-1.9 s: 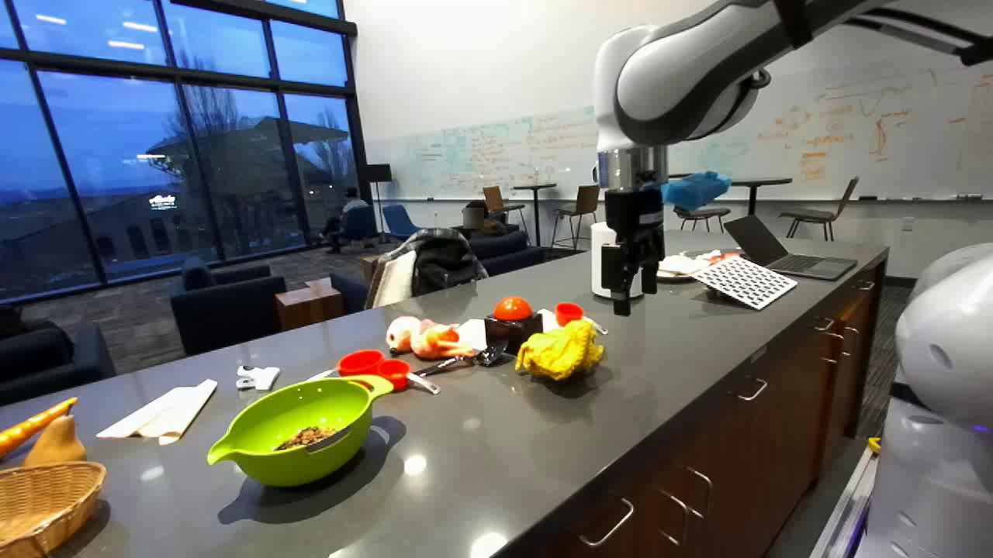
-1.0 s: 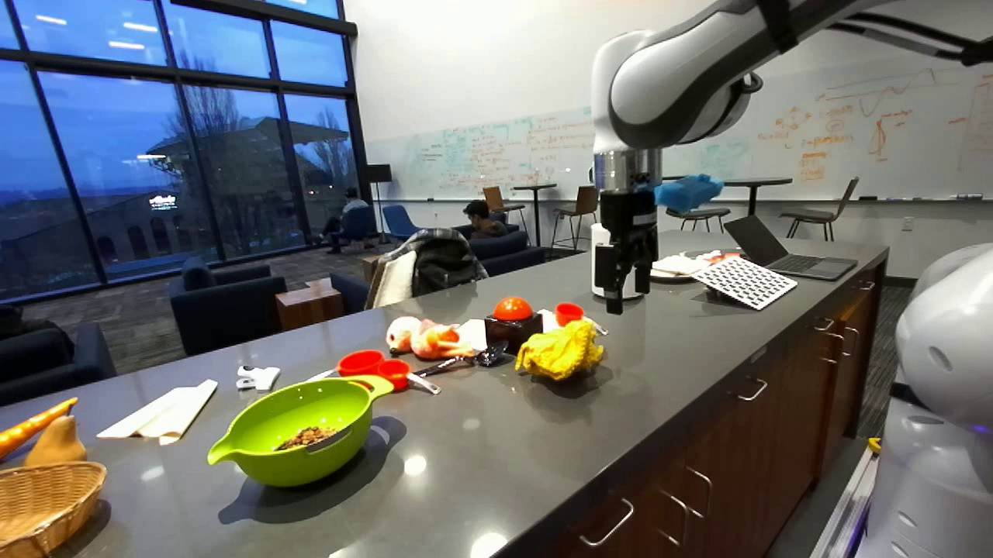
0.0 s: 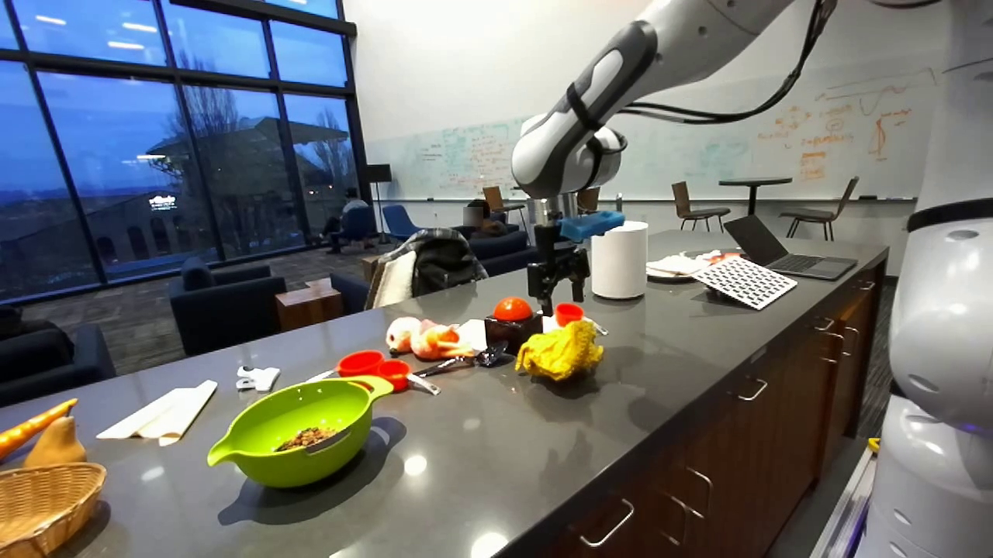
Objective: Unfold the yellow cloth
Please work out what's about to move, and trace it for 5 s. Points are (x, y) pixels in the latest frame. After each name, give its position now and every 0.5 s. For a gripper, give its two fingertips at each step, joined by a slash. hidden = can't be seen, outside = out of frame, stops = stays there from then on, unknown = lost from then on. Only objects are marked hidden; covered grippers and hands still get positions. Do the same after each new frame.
yellow knitted cloth: (560, 352) (560, 352) (560, 352) (560, 350) (541, 318) (537, 308) (536, 301) (539, 307) (558, 364) (569, 402) (565, 403)
gripper: (577, 303)/(550, 317) (578, 320)/(549, 332) (588, 333)/(561, 343) (576, 335)/(567, 339) (546, 295)/(543, 296) (518, 231)/(516, 232) (506, 215)/(503, 215) (539, 270)/(537, 271) (560, 327)/(558, 328) (564, 371)/(562, 372) (557, 368)/(554, 370)

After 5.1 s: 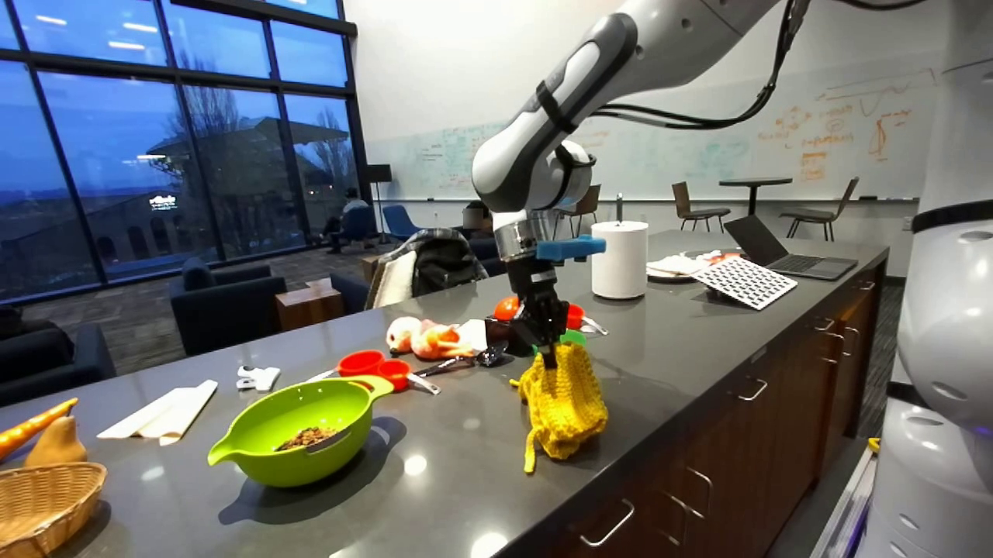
gripper: (555, 367)/(553, 368) (555, 366)/(552, 368) (559, 366)/(549, 372) (562, 350)/(536, 362) (599, 341)/(565, 352) (630, 363)/(592, 370) (627, 371)/(594, 376) (622, 381)/(595, 386) (608, 391)/(583, 396) (593, 396)/(583, 398) (580, 375)/(578, 375)

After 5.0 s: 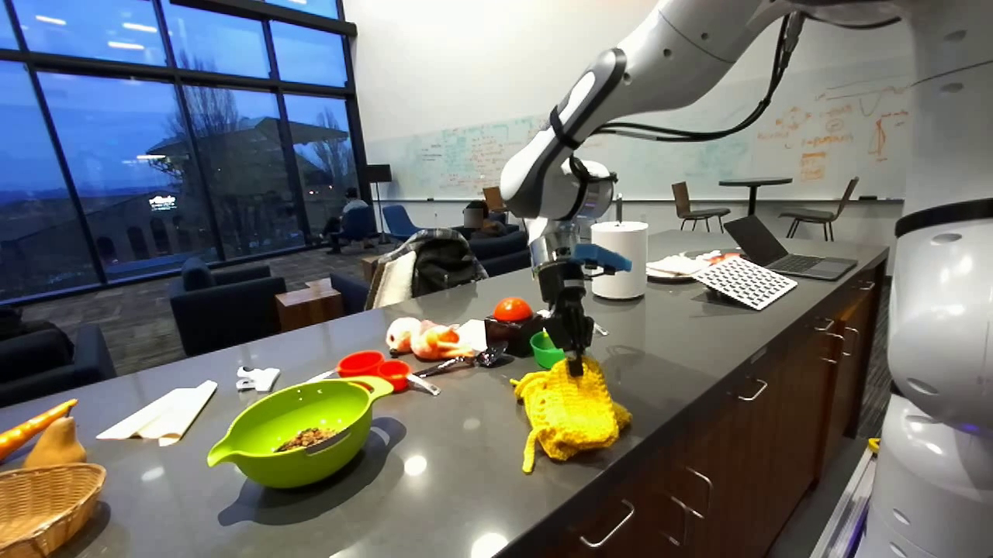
yellow knitted cloth: (571, 409) (575, 380) (524, 363) (499, 330) (467, 342) (441, 394) (500, 381) (524, 389) (542, 400) (552, 406) (552, 406)
gripper: (580, 375)/(578, 375) (557, 326)/(556, 326) (523, 295)/(522, 295) (488, 261)/(487, 261) (457, 267)/(456, 266) (447, 319)/(446, 319) (521, 304)/(520, 304) (567, 305)/(566, 304) (576, 320)/(566, 318) (545, 303)/(524, 303) (524, 308)/(501, 318)

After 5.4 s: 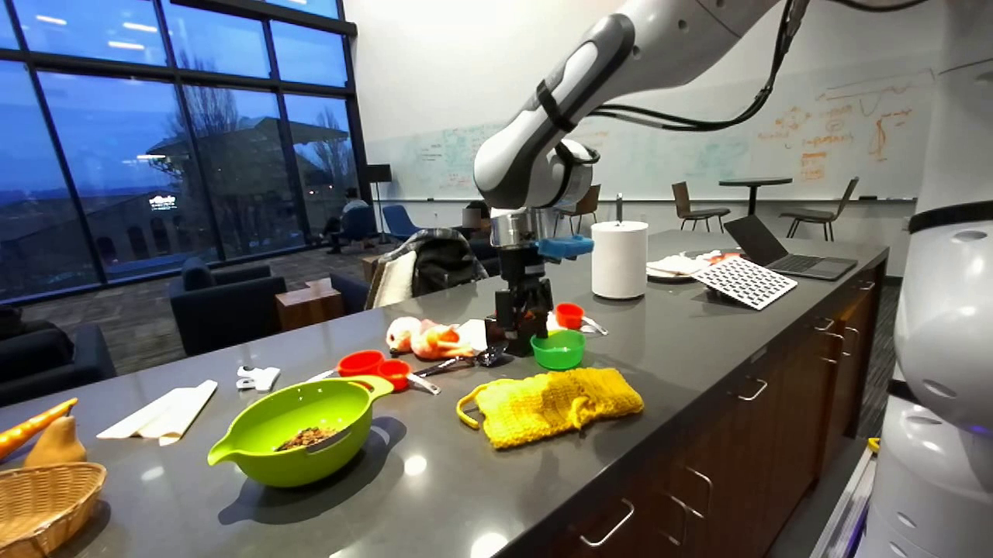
gripper: (541, 339)/(517, 353) (553, 370)/(539, 380) (547, 397)/(547, 397) (549, 419)/(548, 419) (541, 415)/(541, 415) (498, 384)/(498, 384) (480, 390)/(480, 391) (505, 390)/(505, 390) (511, 397)/(511, 397) (514, 405)/(514, 405) (487, 417)/(486, 417)

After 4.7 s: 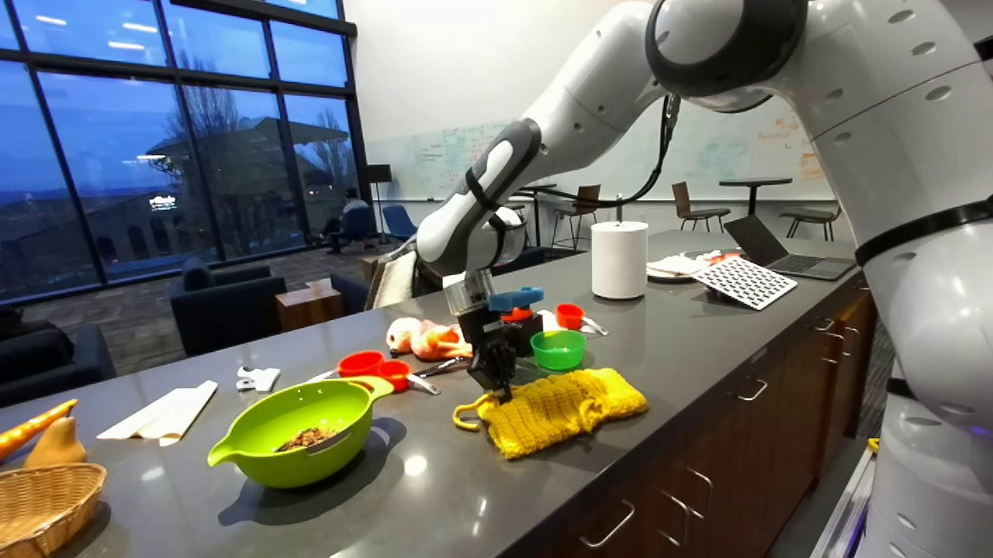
yellow knitted cloth: (555, 409) (555, 409) (555, 409) (557, 410) (558, 412) (559, 412) (558, 412) (552, 414) (541, 418) (530, 421) (527, 422)
gripper: (509, 408)/(508, 408) (478, 421)/(478, 421) (483, 397)/(483, 397) (521, 366)/(521, 367) (536, 390)/(536, 390) (551, 414)/(551, 414) (547, 417)/(546, 417) (524, 419)/(524, 419) (507, 424)/(507, 424) (492, 426)/(492, 426) (484, 406)/(484, 406)

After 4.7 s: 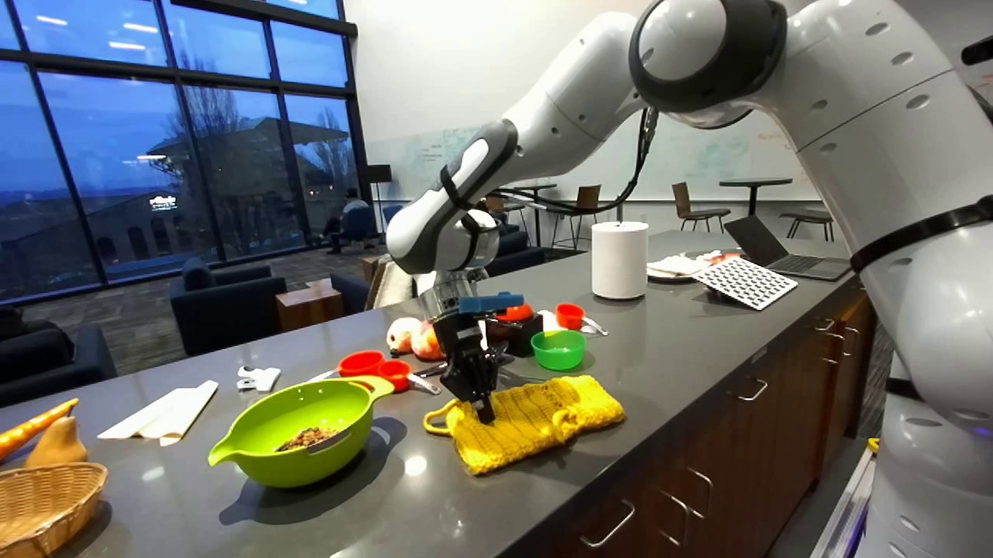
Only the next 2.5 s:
gripper: (489, 422)/(489, 422) (482, 396)/(482, 396) (470, 357)/(470, 357) (477, 314)/(471, 317) (499, 279)/(479, 290) (533, 253)/(502, 265)

